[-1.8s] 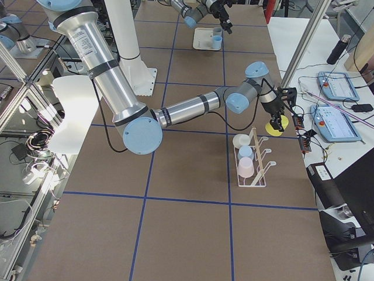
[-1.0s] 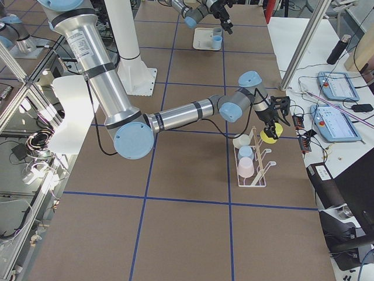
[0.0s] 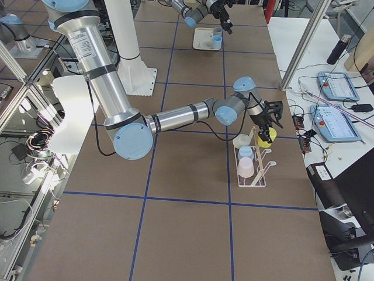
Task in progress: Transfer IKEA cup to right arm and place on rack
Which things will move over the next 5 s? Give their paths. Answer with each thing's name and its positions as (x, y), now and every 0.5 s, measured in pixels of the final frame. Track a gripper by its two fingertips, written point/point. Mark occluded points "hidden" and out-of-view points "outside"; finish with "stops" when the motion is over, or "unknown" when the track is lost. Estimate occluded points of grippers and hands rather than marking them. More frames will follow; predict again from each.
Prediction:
grey cup: (217, 34) (217, 34) (217, 34) (217, 34) (217, 34) (217, 34) (217, 34) (217, 34) (218, 33) (221, 26) (225, 19)
robot's left gripper: (231, 33)/(231, 27) (231, 33)/(231, 27) (234, 33)/(233, 30) (234, 20)/(231, 22) (228, 11)/(225, 15) (224, 16)/(221, 20) (219, 24)/(216, 28) (218, 27)/(215, 31) (216, 30)/(214, 33) (219, 26)/(219, 26) (227, 10)/(227, 10)
robot's right gripper: (272, 133)/(270, 142) (270, 130)/(268, 143) (269, 121)/(268, 135) (261, 117)/(259, 131) (256, 115)/(254, 129) (245, 115)/(244, 130) (237, 116)/(236, 131) (237, 116)/(235, 131) (237, 116)/(235, 132) (237, 117)/(235, 132) (236, 112)/(235, 128)

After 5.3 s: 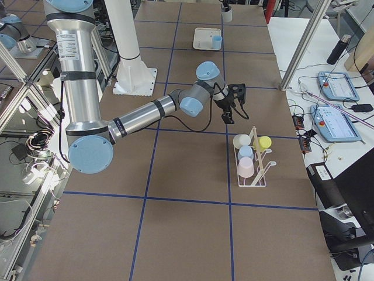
grey cup: (227, 15) (222, 19) (217, 24) (216, 21) (216, 17) (216, 13) (214, 14) (212, 15) (211, 15) stops
robot's left gripper: (227, 12)/(227, 12) (218, 29)/(218, 29) (215, 31)/(215, 30) (212, 26)/(212, 25) (213, 22)/(213, 21) (214, 19)/(214, 18) (212, 20)/(212, 20) (209, 22)/(209, 21) (206, 22)/(206, 21) stops
robot's right gripper: (234, 107)/(232, 123) (225, 90)/(222, 106) (218, 57)/(213, 73) (213, 23)/(207, 41) (209, 12)/(204, 30) (212, 10)/(204, 27) (213, 9)/(205, 26) (214, 9)/(205, 26) (214, 10)/(205, 26) (215, 10)/(206, 26) (215, 12)/(208, 23)

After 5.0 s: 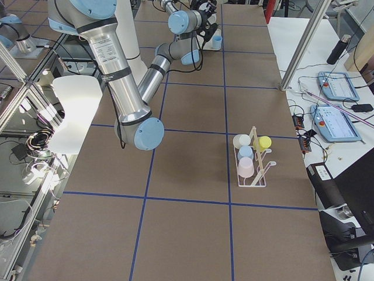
grey cup: (209, 14) (218, 27) (227, 40) (243, 73) (262, 112) (276, 141) (274, 144) (273, 147) (272, 150) stops
robot's left gripper: (206, 20)/(206, 19) (204, 24)/(207, 13) (207, 24)/(209, 14) (209, 27)/(211, 17) stops
robot's right gripper: (215, 11)/(208, 23) (215, 11)/(209, 23) (231, 29)/(224, 42) (259, 76)/(255, 89) (278, 115)/(277, 128) (282, 136)/(281, 148) (280, 141)/(279, 152) (278, 142)/(278, 153) (277, 143)/(276, 154) stops

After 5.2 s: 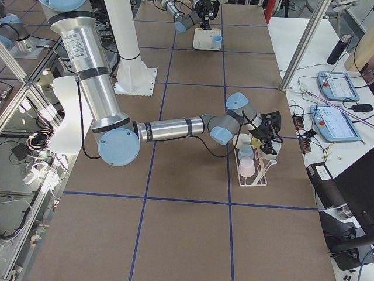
robot's left gripper: (210, 29)/(212, 19) (210, 29)/(212, 19) (210, 29)/(212, 19) (209, 30)/(212, 19) (213, 30)/(215, 20) (225, 28)/(225, 23) (231, 27)/(229, 28) (221, 31)/(220, 34) (217, 33)/(216, 36) stops
robot's right gripper: (275, 143)/(275, 154) (275, 144)/(274, 155) (275, 142)/(274, 152) (275, 138)/(275, 151) (274, 132)/(274, 147) (271, 124)/(271, 139) (264, 123)/(265, 138) (258, 123)/(259, 138) stops

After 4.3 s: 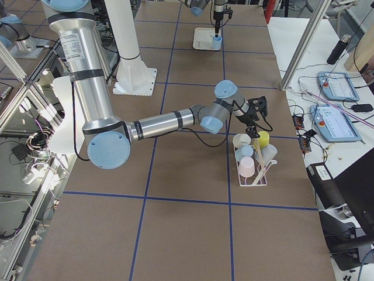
light blue cup: (217, 42) (217, 42) (217, 42) (218, 40) (220, 37) (222, 33) (225, 22) (224, 27) (221, 28) (219, 23) (216, 19)
robot's left gripper: (217, 34)/(216, 37) (216, 35)/(215, 39) (216, 35)/(215, 40) (216, 36)/(215, 41) (216, 39)/(216, 40) (223, 28)/(223, 28) (225, 18)/(225, 18) (224, 26)/(224, 26) (221, 29)/(221, 29) (219, 28)/(219, 28) (212, 25)/(212, 25)
robot's right gripper: (258, 121)/(258, 137) (257, 121)/(258, 137) (257, 121)/(258, 137) (257, 121)/(258, 136) (257, 120)/(258, 136) (256, 120)/(257, 135) (253, 114)/(254, 130) (247, 97)/(246, 114) (231, 68)/(227, 85) (225, 31)/(217, 49) (223, 12)/(213, 29)

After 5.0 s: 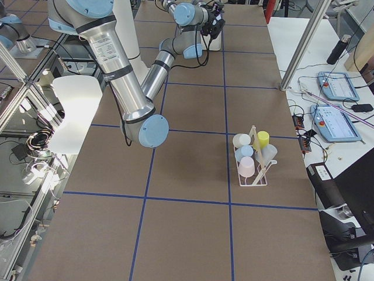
light blue cup: (216, 19) (215, 18) (214, 18) (213, 18) (213, 18) (213, 18) (212, 17) (212, 17) (215, 22) (234, 52) (254, 81)
robot's left gripper: (212, 25)/(212, 25) (206, 24)/(206, 23) (206, 23)/(206, 22) (206, 23)/(206, 23) (207, 24)/(208, 24) (208, 24)/(208, 23) (208, 25)/(209, 22) (207, 27)/(211, 16) (208, 27)/(211, 15) (210, 28)/(213, 16) (219, 36)/(220, 26)
robot's right gripper: (223, 12)/(213, 29) (222, 11)/(212, 27) (221, 11)/(211, 26) (220, 12)/(210, 27) (220, 12)/(211, 26) (220, 12)/(210, 26) (218, 12)/(210, 25) (218, 11)/(210, 23) (216, 15)/(209, 27) (229, 33)/(222, 45) (258, 70)/(252, 84)

